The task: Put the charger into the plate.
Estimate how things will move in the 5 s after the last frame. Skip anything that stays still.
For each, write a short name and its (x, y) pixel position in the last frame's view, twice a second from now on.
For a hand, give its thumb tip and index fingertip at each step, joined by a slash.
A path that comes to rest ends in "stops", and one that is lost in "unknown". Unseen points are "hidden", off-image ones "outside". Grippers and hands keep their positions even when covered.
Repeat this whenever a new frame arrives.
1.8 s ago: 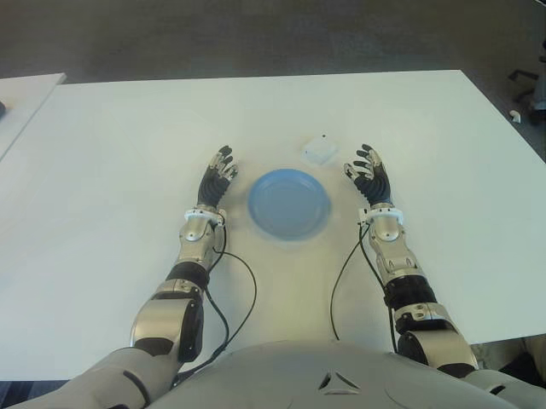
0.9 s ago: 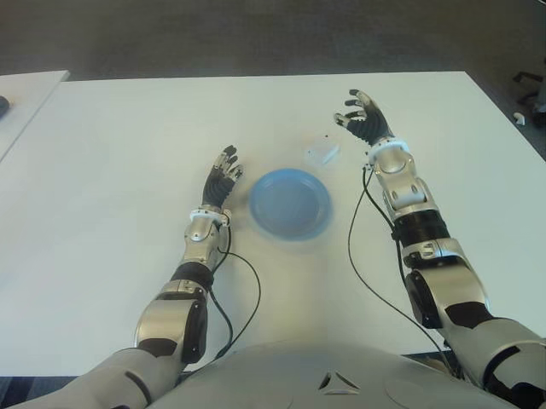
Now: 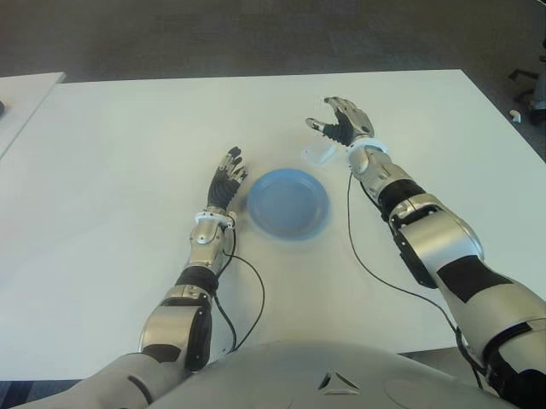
left robot hand: (245, 167)/(237, 147) (247, 169)/(239, 149) (250, 172)/(242, 152) (250, 176)/(243, 155) (249, 177)/(244, 157) (248, 176)/(243, 157) (245, 175)/(239, 155) (244, 174)/(237, 153) stops
right robot hand: (307, 120)/(325, 100) (302, 138)/(319, 120) (301, 152)/(319, 135) (305, 162)/(320, 140) (310, 170)/(320, 142) (317, 173)/(322, 143) (353, 172)/(345, 149) (376, 175)/(362, 156) (381, 180)/(366, 158) (380, 183)/(368, 157) (351, 165)/(344, 129)

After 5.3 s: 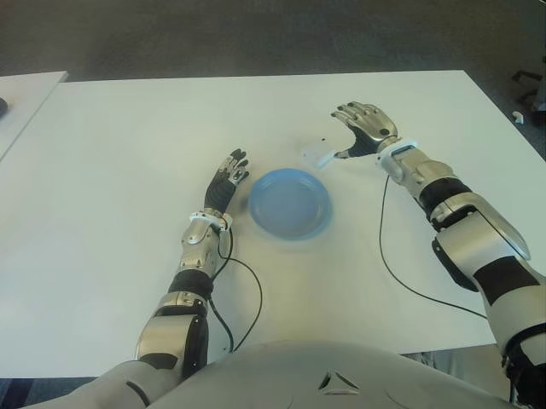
white charger: (318, 153) (319, 154) (319, 154) (320, 154) (323, 158) (326, 161) (330, 163) (333, 163) (336, 163) (339, 164) (343, 169)
right robot hand: (335, 155)/(332, 114) (319, 159)/(316, 115) (305, 158)/(304, 115) (291, 156)/(292, 116) (285, 154)/(292, 125) (285, 155)/(292, 130) (287, 155)/(294, 130) (298, 151)/(305, 128) (310, 147)/(316, 127) (319, 148)/(324, 129) (328, 155)/(331, 135)

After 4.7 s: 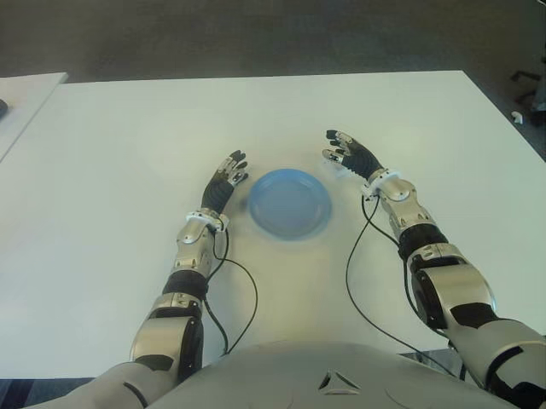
white charger: (340, 165) (345, 171) (348, 180) (356, 191) (364, 202) (367, 206) (369, 208) stops
right robot hand: (323, 152)/(327, 132) (332, 158)/(335, 137) (338, 170)/(340, 147) (348, 181)/(348, 158) (357, 193)/(357, 169) (359, 195)/(361, 163) (359, 194)/(363, 153) (359, 194)/(366, 143) (361, 193)/(367, 146) (363, 192)/(368, 152) (357, 199)/(359, 164)

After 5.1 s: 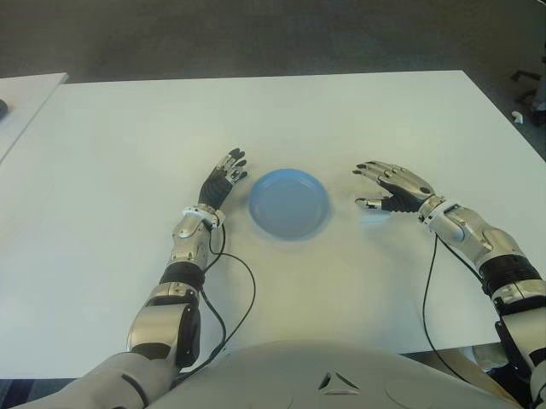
white charger: (372, 210) (372, 210) (369, 211) (369, 214) (372, 217) (374, 218) (372, 215) (367, 206) (365, 204) stops
right robot hand: (356, 201)/(357, 166) (357, 217)/(355, 180) (359, 226)/(355, 183) (362, 231)/(356, 187) (366, 234)/(359, 190) (368, 236)/(360, 191) (364, 234)/(359, 187) (356, 228)/(356, 178) (353, 225)/(354, 175) stops

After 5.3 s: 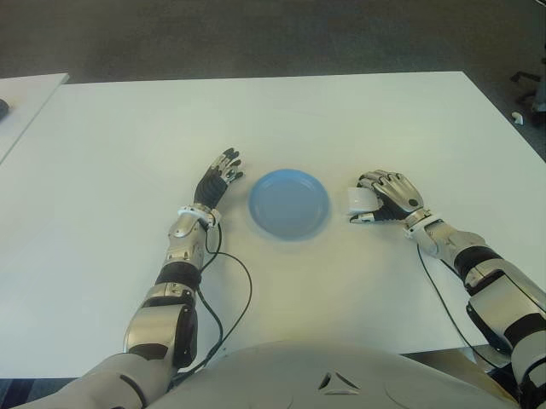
white charger: (363, 201) (363, 200) (363, 199) (356, 179) (347, 155) (323, 149) (298, 150) (284, 162) (280, 172) (286, 191) (286, 201)
left robot hand: (241, 172)/(234, 148) (242, 172)/(235, 148) (243, 172)/(236, 147) (244, 172)/(236, 147) (244, 171)/(236, 146) (246, 170)/(237, 145) (247, 169)/(239, 145) stops
right robot hand: (350, 220)/(359, 180) (350, 218)/(361, 181) (351, 216)/(363, 182) (345, 198)/(354, 161) (336, 176)/(345, 136) (314, 170)/(322, 130) (290, 170)/(297, 131) (279, 180)/(283, 143) (276, 188)/(277, 150) (283, 193)/(274, 149) (282, 188)/(277, 146)

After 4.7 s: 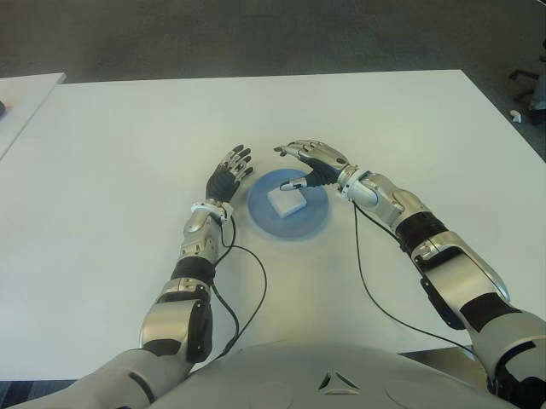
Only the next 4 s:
left robot hand: (251, 169)/(242, 145) (249, 168)/(241, 145) (249, 168)/(241, 145) (248, 167)/(239, 144) (247, 167)/(237, 144) (246, 168)/(236, 144) (242, 168)/(233, 144) (237, 167)/(231, 144) (235, 165)/(229, 145)
right robot hand: (280, 187)/(274, 149) (283, 189)/(279, 144) (286, 183)/(282, 137) (331, 135)/(350, 102) (348, 130)/(373, 104) (345, 154)/(367, 131) (343, 170)/(361, 147) (342, 169)/(357, 147) (340, 169)/(354, 147)

